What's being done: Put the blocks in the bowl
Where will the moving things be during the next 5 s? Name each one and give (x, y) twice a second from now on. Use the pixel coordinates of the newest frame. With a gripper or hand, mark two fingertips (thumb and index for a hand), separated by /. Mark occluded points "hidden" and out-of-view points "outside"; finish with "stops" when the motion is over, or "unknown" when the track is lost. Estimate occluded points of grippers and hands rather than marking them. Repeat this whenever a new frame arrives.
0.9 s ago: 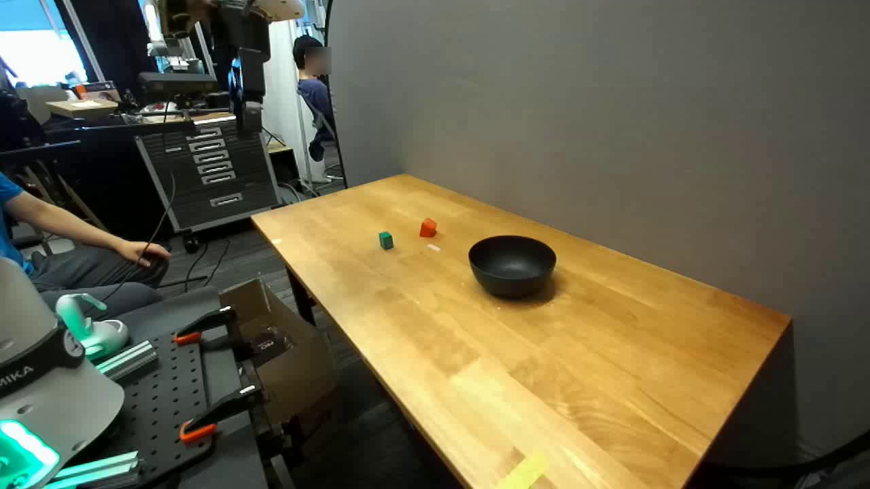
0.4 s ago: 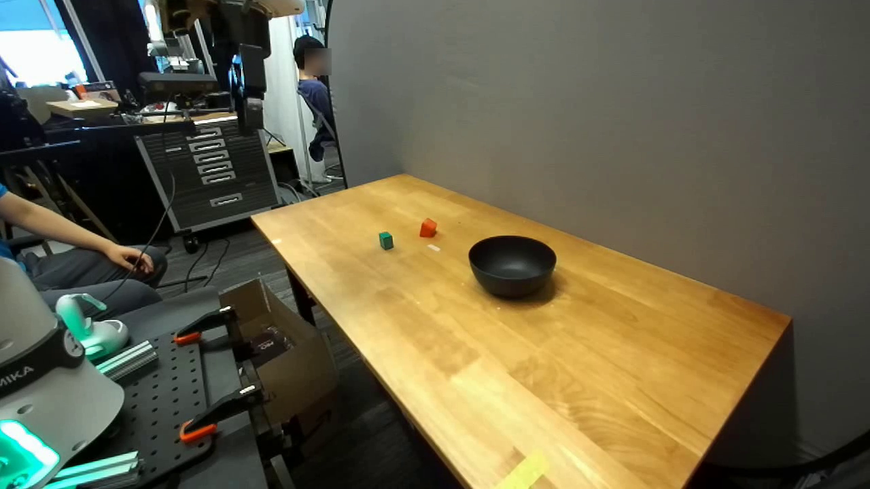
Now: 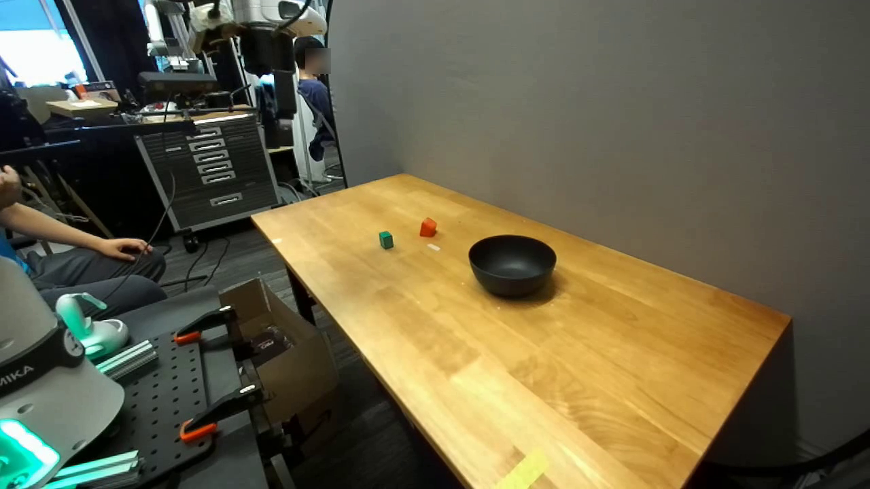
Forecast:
green block: (386, 240) (386, 240) (386, 240) (386, 240) (387, 241) (394, 242) (412, 237) (451, 221) (492, 248) (524, 269) (522, 270)
hand on the left: (5, 167)/(18, 177) (68, 162)/(84, 170) (91, 173)/(106, 179) (95, 175)/(111, 181) (98, 177)/(113, 185) (92, 179)/(110, 186) (70, 174)/(96, 182) (73, 170)/(101, 182) (90, 167)/(111, 177) (107, 164)/(122, 173) (127, 164)/(141, 175)
gripper: (287, 145)/(274, 148) (350, 193)/(330, 186) (372, 226)/(351, 217) (383, 239)/(363, 228) (390, 242)/(374, 236) (392, 245)/(383, 241) (408, 241)/(400, 240) (450, 211)/(443, 216) (480, 203)/(472, 214) (467, 209)/(451, 217) (435, 210)/(417, 206)

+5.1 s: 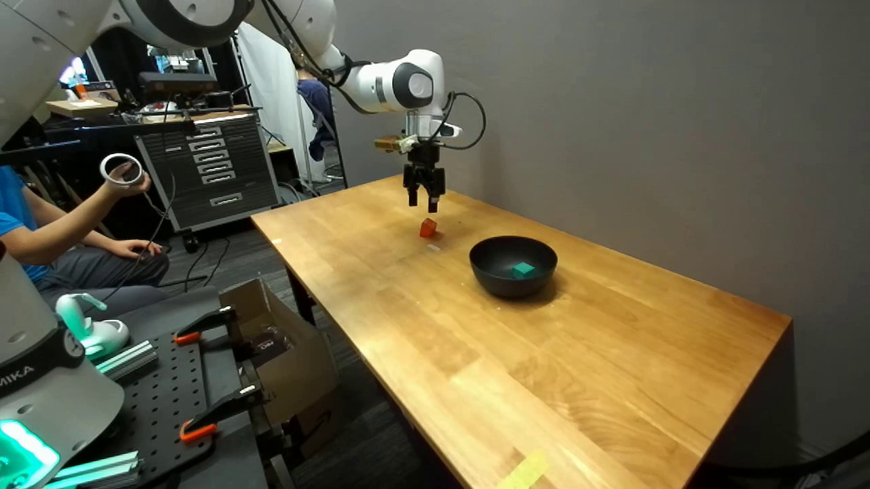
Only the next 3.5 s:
red block: (428, 228) (428, 228) (430, 227) (431, 227) (437, 224) (451, 218) (472, 211) (484, 220)
hand on the left: (129, 164)/(144, 175) (143, 162)/(159, 174) (147, 162)/(165, 173) (148, 159)/(165, 169) (113, 162)/(129, 171) (83, 179)/(101, 186) (68, 211)/(90, 216) (85, 222)/(107, 226)
gripper: (433, 212)/(414, 206) (421, 225)/(398, 214) (430, 233)/(402, 223) (440, 232)/(411, 224) (438, 233)/(421, 229) (468, 214)/(456, 215) (488, 204)/(477, 206) (492, 228)/(481, 230)

